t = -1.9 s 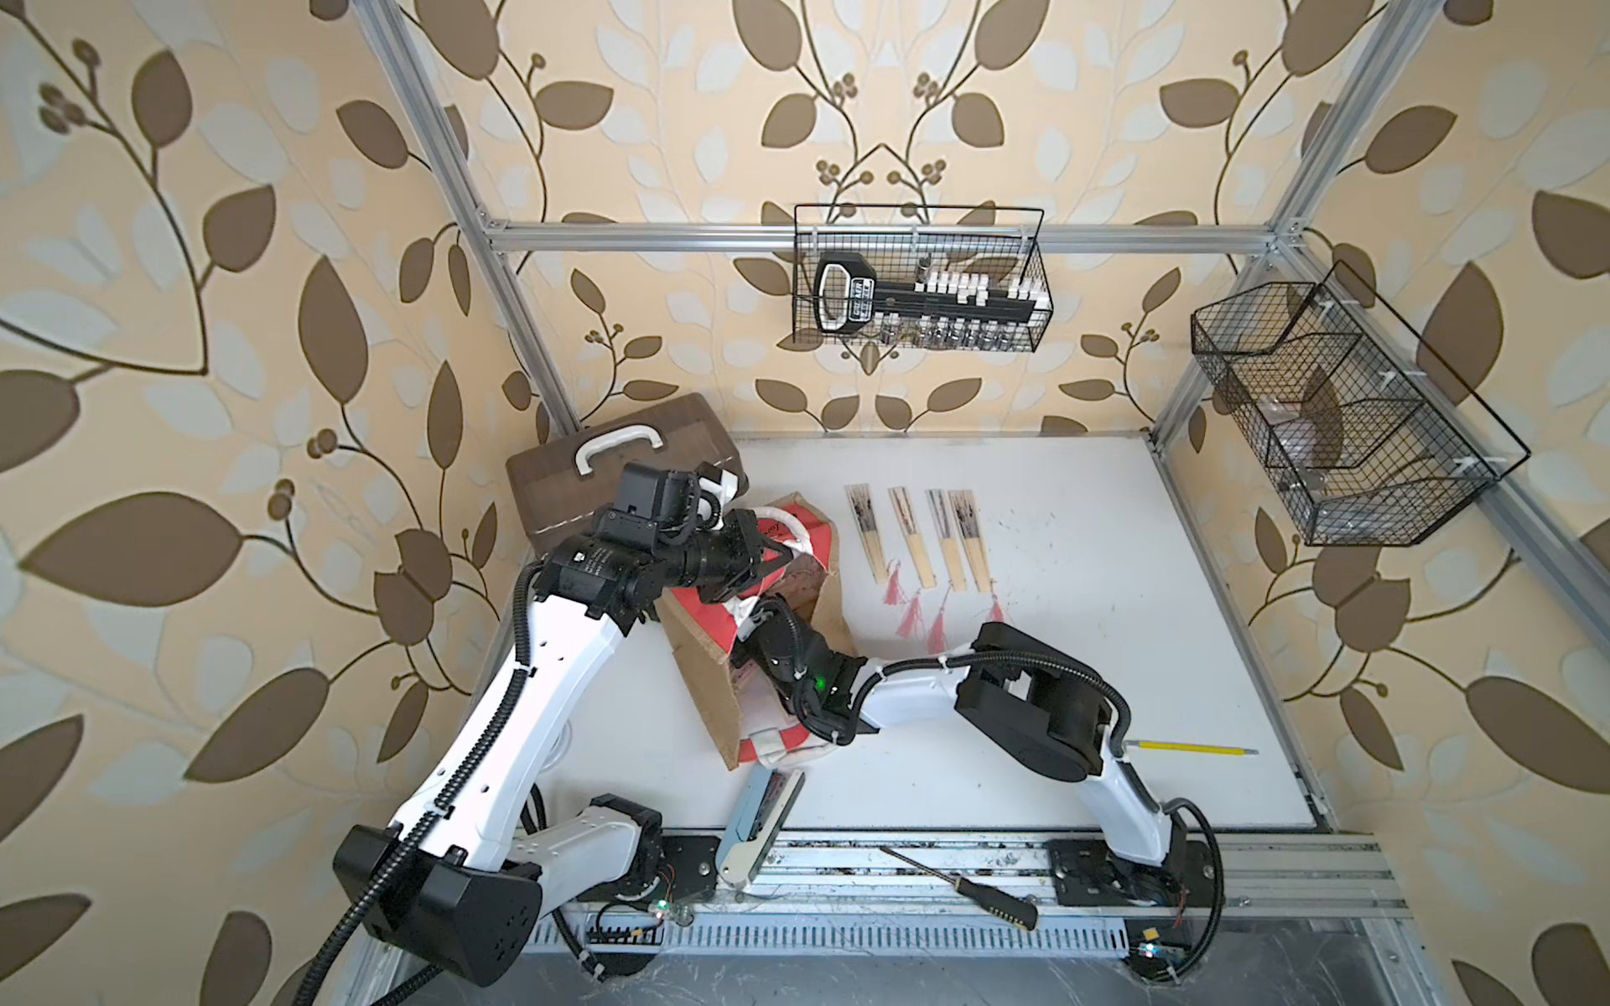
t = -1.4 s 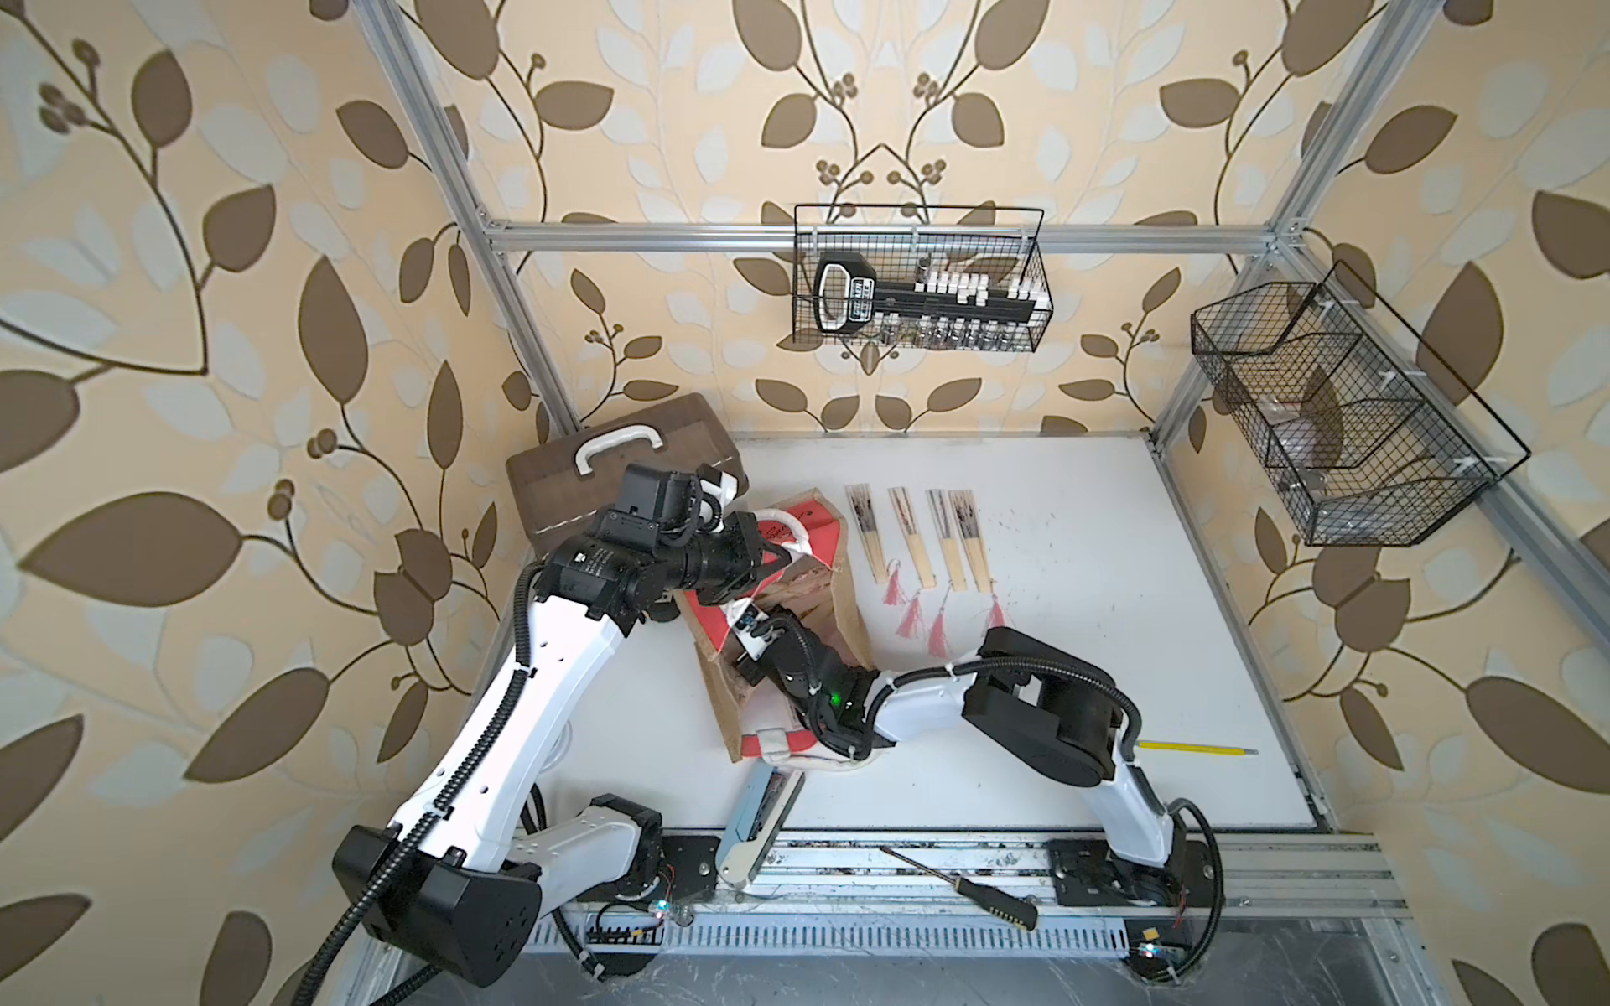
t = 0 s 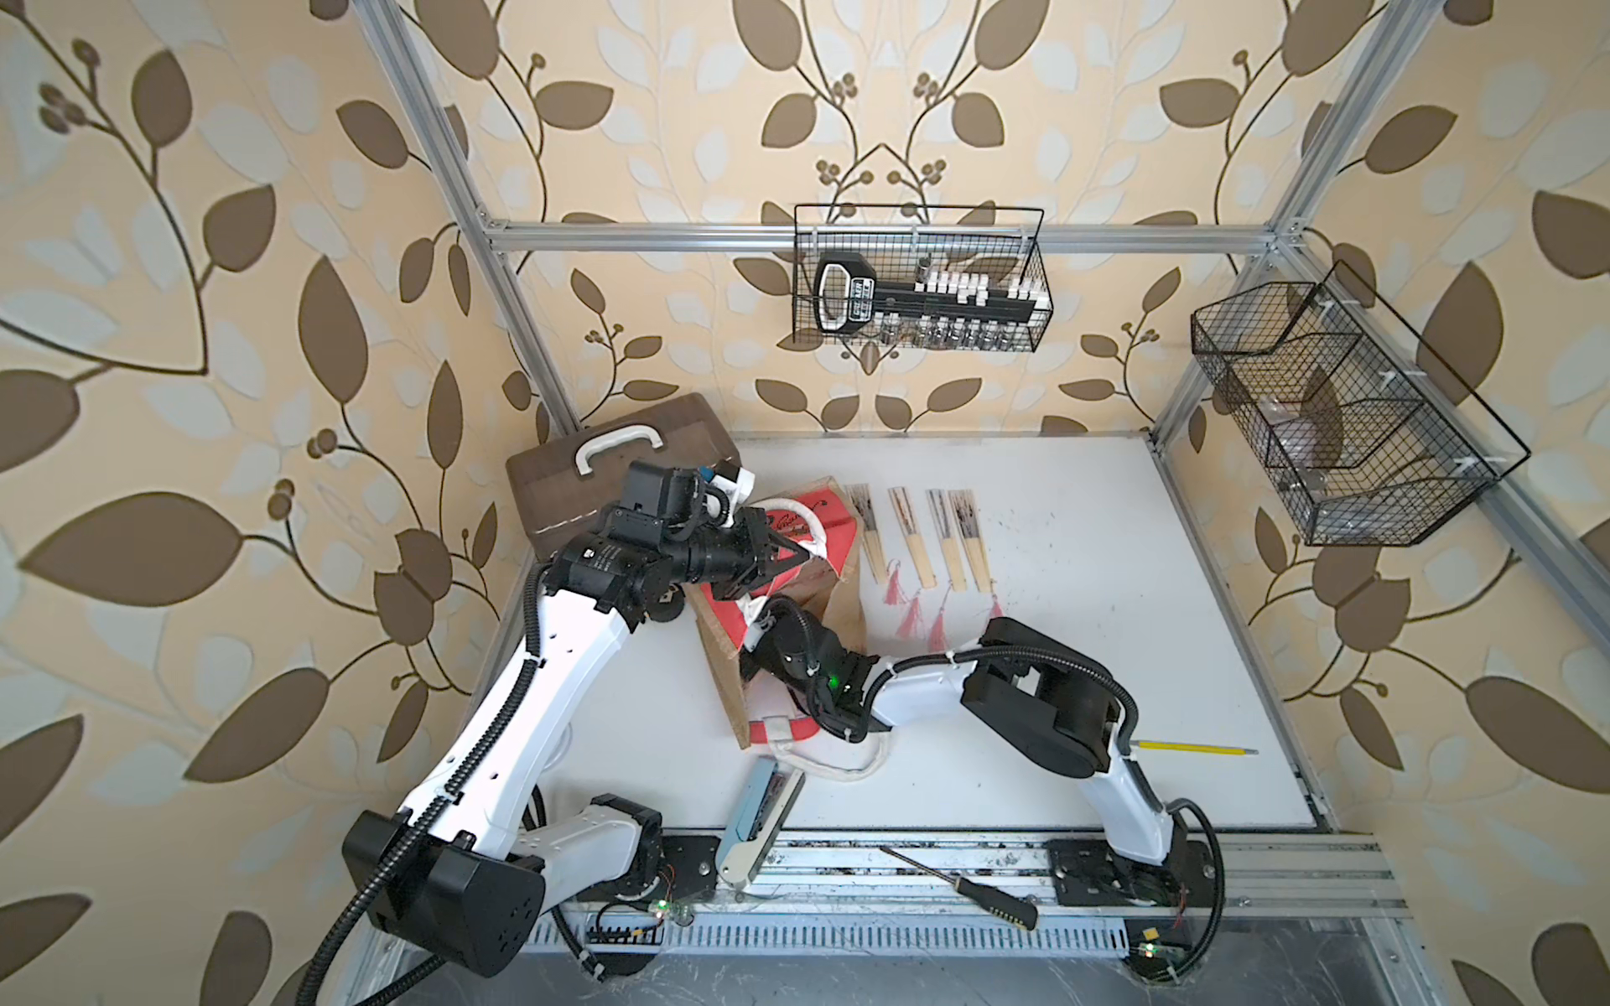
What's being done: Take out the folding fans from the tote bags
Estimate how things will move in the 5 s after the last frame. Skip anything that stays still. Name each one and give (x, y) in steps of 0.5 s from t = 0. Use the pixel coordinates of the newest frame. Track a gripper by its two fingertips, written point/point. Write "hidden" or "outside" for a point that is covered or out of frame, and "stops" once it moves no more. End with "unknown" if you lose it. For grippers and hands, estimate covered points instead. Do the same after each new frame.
robot's right gripper: (706, 618)/(721, 600) (726, 619)/(737, 607) (734, 612)/(762, 587) (721, 589)/(758, 563) (720, 592)/(740, 574) (742, 594)/(777, 571) (741, 569)/(783, 548) (729, 580)/(762, 554) (758, 565)/(783, 550) (746, 565)/(750, 562) (754, 580)/(755, 579)

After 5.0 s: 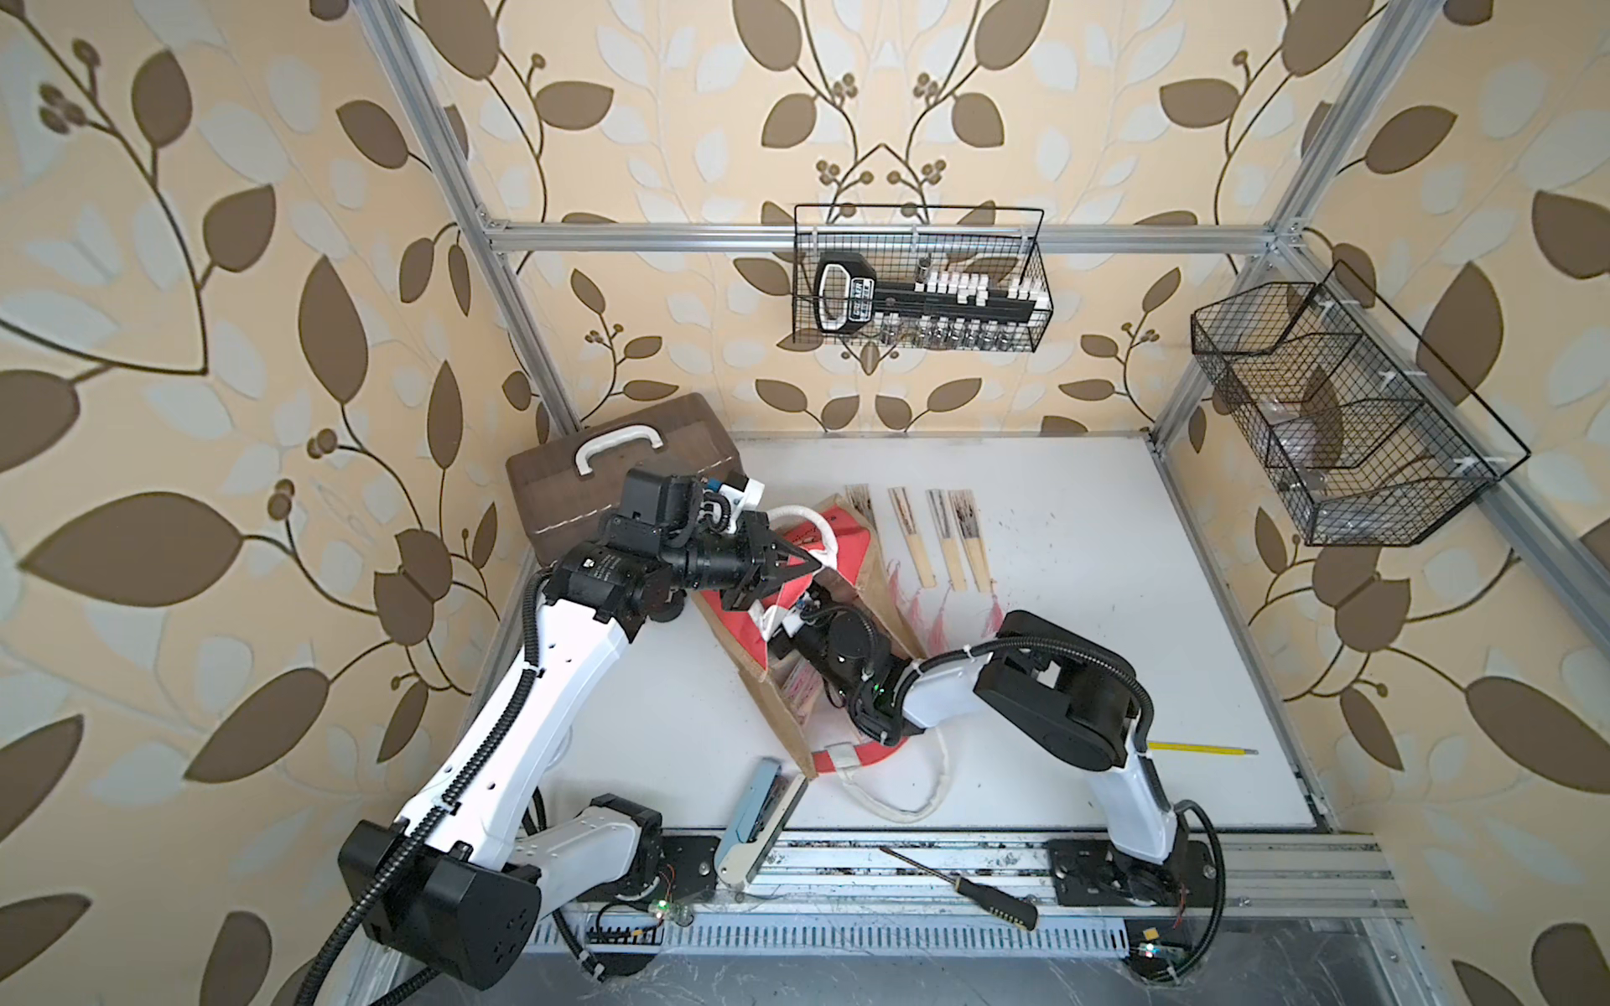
red and burlap tote bag: (805, 634) (790, 649) (790, 644) (800, 634) (808, 601) (802, 583) (799, 548) (791, 586) (787, 621) stops
robot's left gripper: (817, 562)/(818, 561) (802, 554)/(803, 552) (802, 546)/(803, 545) (808, 546)/(809, 545) (816, 535)/(817, 534) (819, 526)/(819, 526) (814, 513)/(815, 513) (804, 519)/(806, 519) (803, 548)/(804, 547) (797, 556)/(799, 556) (797, 561)/(798, 560)
robot's right gripper: (754, 580)/(755, 579) (780, 603)/(781, 602) (799, 598)/(800, 597) (784, 616)/(799, 599) (760, 603)/(785, 577) (742, 579)/(772, 554) (735, 525)/(773, 508) (756, 551)/(789, 544) (781, 608)/(815, 606) (803, 641)/(833, 649) (793, 656)/(817, 668)

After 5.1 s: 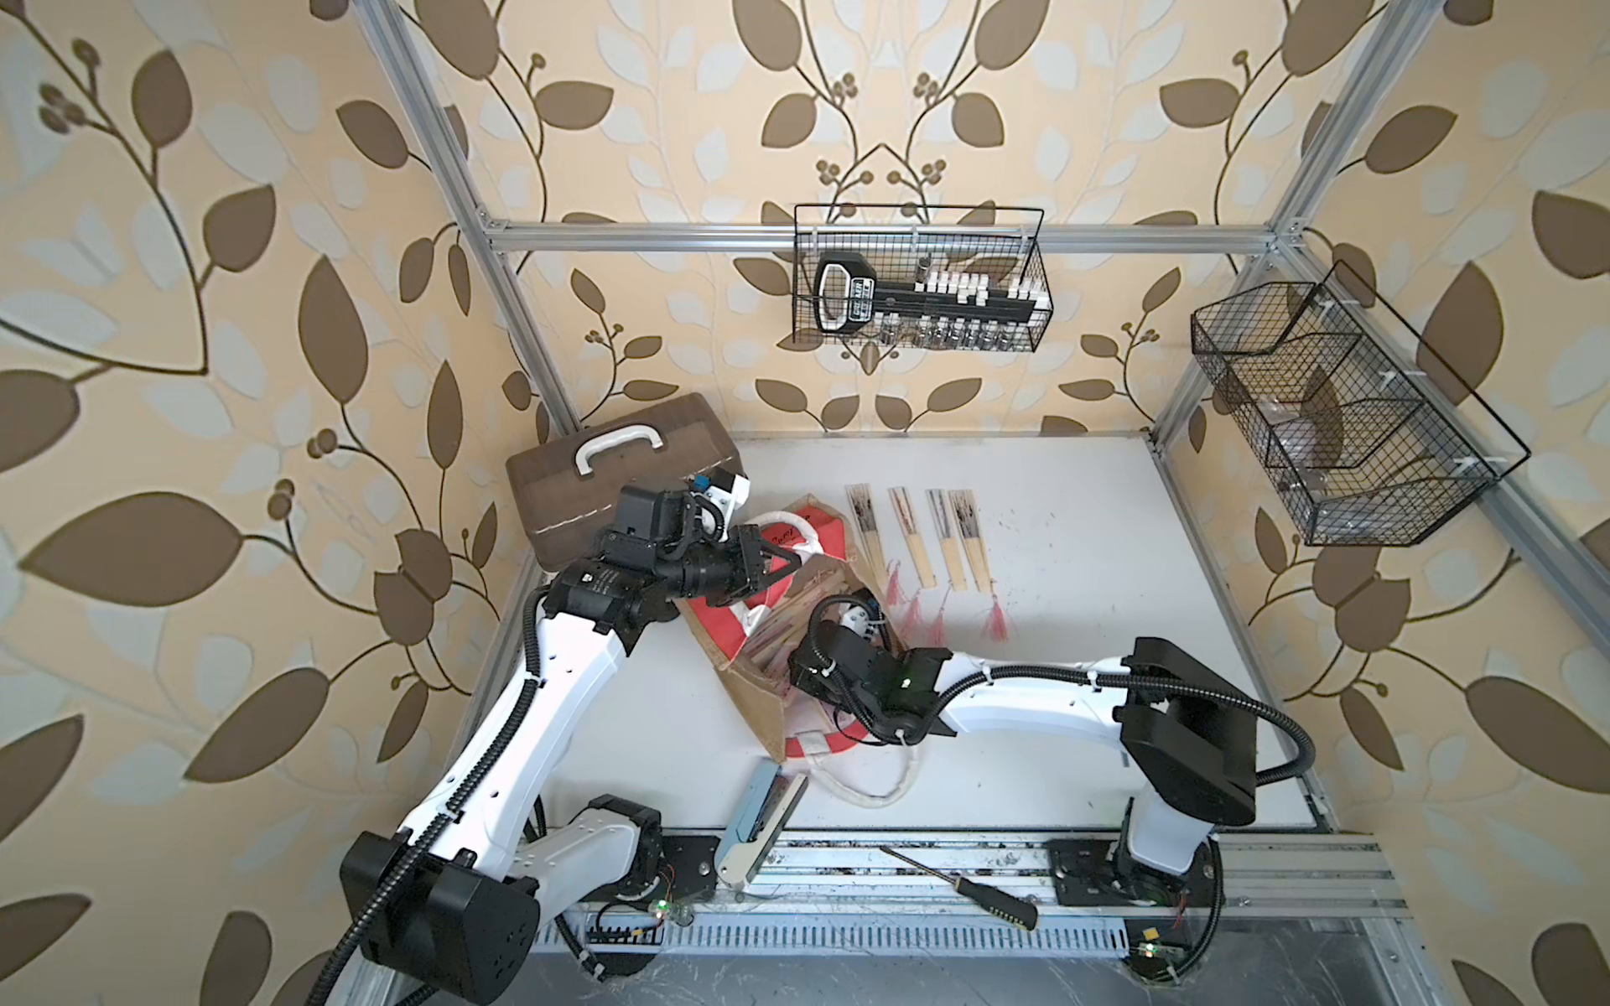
pink bamboo folding fan: (795, 641) (793, 640) (790, 639) (792, 651) (802, 679) (903, 638) (978, 600) (1000, 567) (1018, 539) (1015, 547) (1015, 555)
robot's right gripper: (792, 657)/(816, 669) (791, 666)/(803, 674) (786, 672)/(792, 676) (787, 672)/(791, 674) (801, 714)/(805, 715) (878, 770)/(881, 768) (982, 580)/(985, 580) (1014, 543)/(1017, 544) (1015, 542)/(1018, 544) (1011, 564)/(1016, 566) (1013, 578)/(1025, 581)

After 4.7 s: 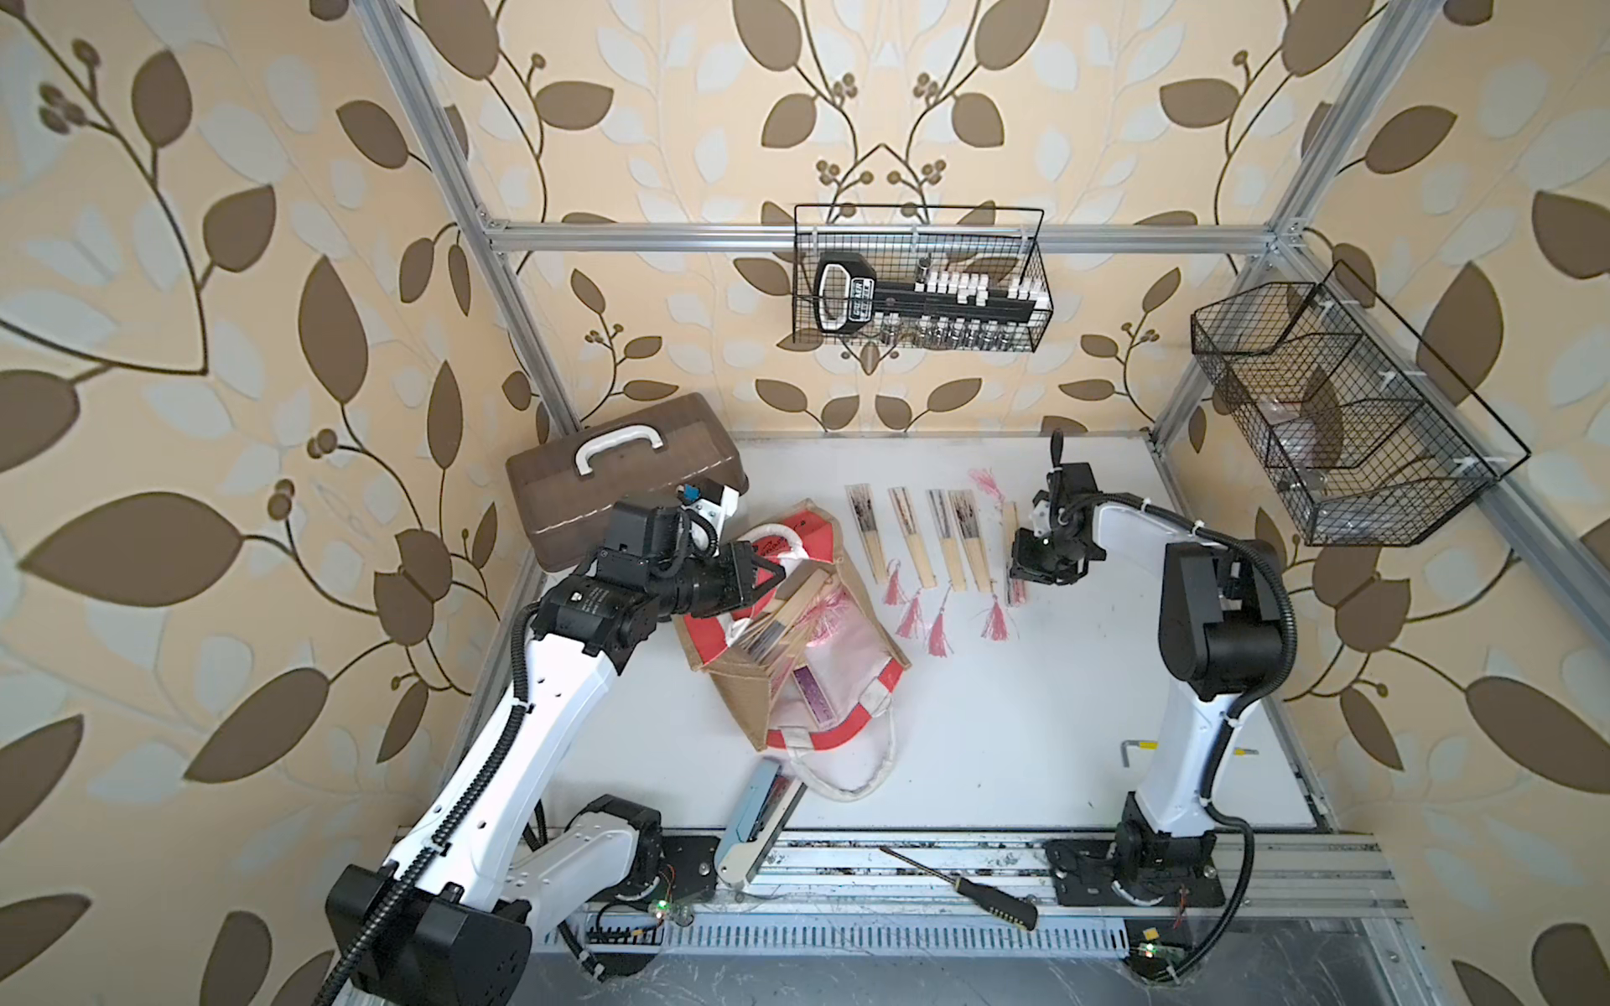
robot's right gripper: (1012, 573)/(1017, 575) (1015, 572)/(1038, 579) (969, 595)/(989, 599) (829, 684)/(849, 685) (793, 689)/(812, 694) (770, 689)/(790, 699) (769, 701)/(789, 712) (779, 701)/(798, 714) (772, 694)/(788, 708) (756, 695)/(771, 709) (742, 682)/(756, 696)

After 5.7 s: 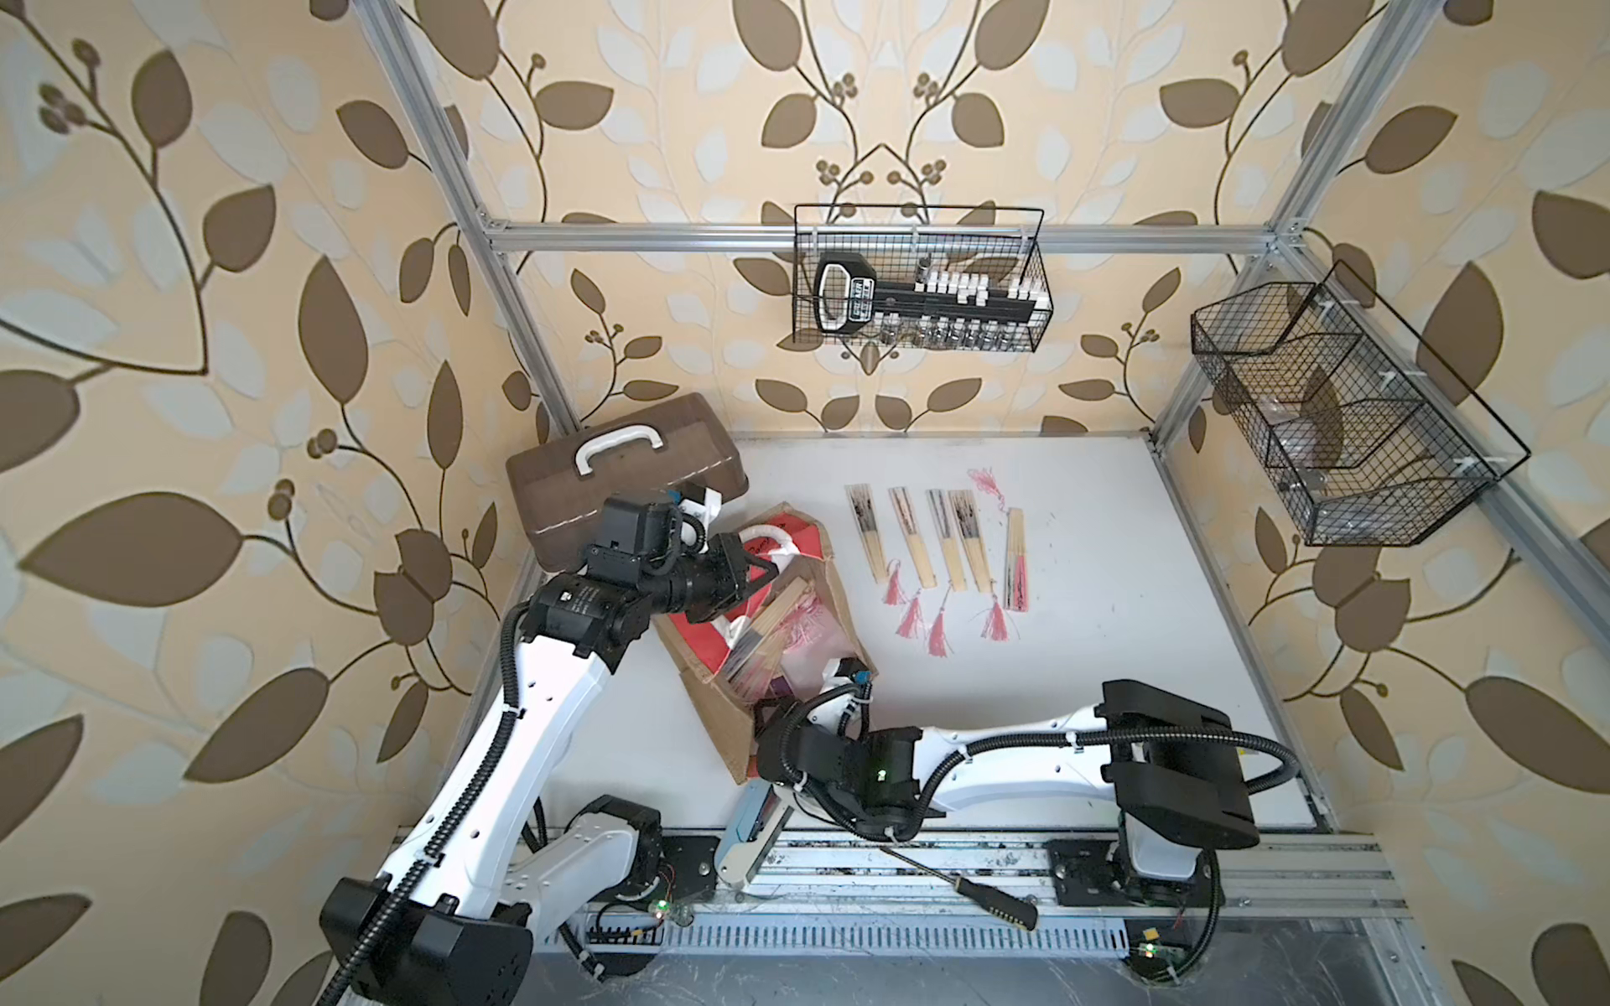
pink bamboo folding fan: (765, 629) (765, 628) (765, 627) (767, 631) (765, 641) (767, 656) (778, 673) (784, 683) (841, 647) (911, 601) (953, 573)
robot's right gripper: (760, 705)/(778, 721) (753, 712)/(769, 728) (750, 690)/(766, 705) (740, 693)/(756, 707) (725, 688)/(731, 694) (733, 701)/(734, 702) (760, 718)/(760, 719) (780, 726)/(780, 726) (824, 776)/(825, 776) (924, 733)/(925, 732) (978, 601)/(981, 602)

